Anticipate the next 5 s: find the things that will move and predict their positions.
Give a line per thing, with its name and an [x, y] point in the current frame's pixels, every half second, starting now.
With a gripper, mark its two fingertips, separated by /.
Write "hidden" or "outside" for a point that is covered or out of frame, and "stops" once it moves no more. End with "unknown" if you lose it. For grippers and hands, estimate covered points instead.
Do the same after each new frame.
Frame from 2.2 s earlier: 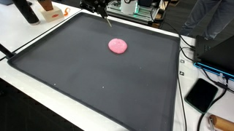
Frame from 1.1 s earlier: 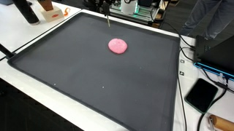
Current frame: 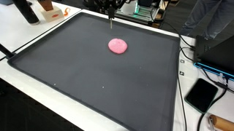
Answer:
thin wooden stick: [111, 23] [127, 28] [131, 35] [132, 38] [133, 40] [132, 43] [132, 45] [131, 46] [127, 46] [124, 46] [123, 41]
gripper: [109, 18]/[112, 18] [127, 24]/[130, 25] [133, 31]/[135, 32] [135, 36]/[137, 37] [136, 38]/[137, 40] [136, 41]/[137, 43] [136, 43]/[137, 45] [134, 44]/[135, 46] [129, 45]/[131, 46] [126, 44]/[128, 45] [124, 39]/[126, 40]

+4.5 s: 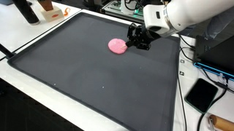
thin wooden stick: [124, 46] [123, 41] [122, 36] [121, 28] [118, 20] [118, 18] [117, 16] [117, 18] [117, 28] [118, 35] [118, 39]
gripper: [126, 44]/[128, 46] [124, 39]/[126, 41] [123, 32]/[125, 33] [120, 23]/[122, 24] [117, 13]/[119, 15] [115, 9]/[118, 10] [115, 10]/[118, 11] [115, 11]/[118, 12] [115, 24]/[118, 24] [116, 31]/[119, 32] [117, 35]/[120, 36]

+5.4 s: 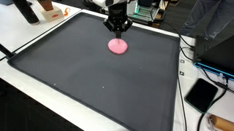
thin wooden stick: [118, 41] [119, 42] [119, 44] [119, 45] [119, 45] [118, 45] [118, 44] [120, 36] [122, 23] [126, 14] [126, 14]
gripper: [117, 37]/[119, 38] [118, 39]/[120, 39] [117, 41]/[119, 41] [117, 42]/[120, 42] [117, 43]/[119, 43] [117, 43]/[119, 43] [117, 41]/[119, 41] [118, 32]/[120, 32] [120, 18]/[123, 18] [124, 8]/[127, 8] [125, 7]/[127, 7]

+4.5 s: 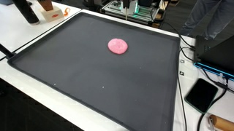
thin wooden stick: [126, 14] [126, 14] [125, 13] [123, 13] [115, 14] [108, 15] [103, 17] [101, 22] [101, 25] stops
gripper: [124, 8]/[127, 8] [125, 7]/[127, 7] [125, 7]/[127, 7] [118, 5]/[121, 5] [105, 2]/[107, 1] [101, 7]/[103, 6] [97, 13]/[99, 12] [95, 18]/[96, 17] [96, 22]/[97, 21] [97, 24]/[98, 24] [97, 24]/[98, 24]

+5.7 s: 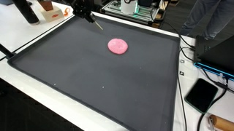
thin wooden stick: [98, 25] [101, 21] [106, 17] [112, 19] [118, 25] [121, 30] [122, 31] [124, 33] [127, 38] [130, 43] [130, 47]
gripper: [94, 22]/[95, 21] [96, 17]/[97, 16] [101, 13]/[103, 12] [108, 14]/[110, 13] [115, 21]/[118, 21] [118, 26]/[121, 26] [118, 26]/[120, 26] [126, 29]/[129, 29] [134, 33]/[136, 34] [134, 41]/[136, 41] [132, 44]/[134, 45]

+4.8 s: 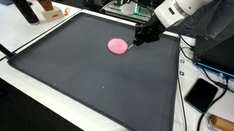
thin wooden stick: [131, 46] [129, 47] [128, 47] [127, 48] [126, 49] [125, 49] [125, 42] [125, 35] [125, 28] [127, 20] [128, 18]
gripper: [134, 43]/[136, 44] [131, 44]/[133, 45] [131, 45]/[132, 47] [130, 46]/[132, 48] [127, 47]/[129, 48] [126, 47]/[128, 49] [126, 42]/[128, 42] [125, 34]/[128, 34] [124, 23]/[127, 23] [126, 14]/[129, 14] [129, 10]/[132, 10]

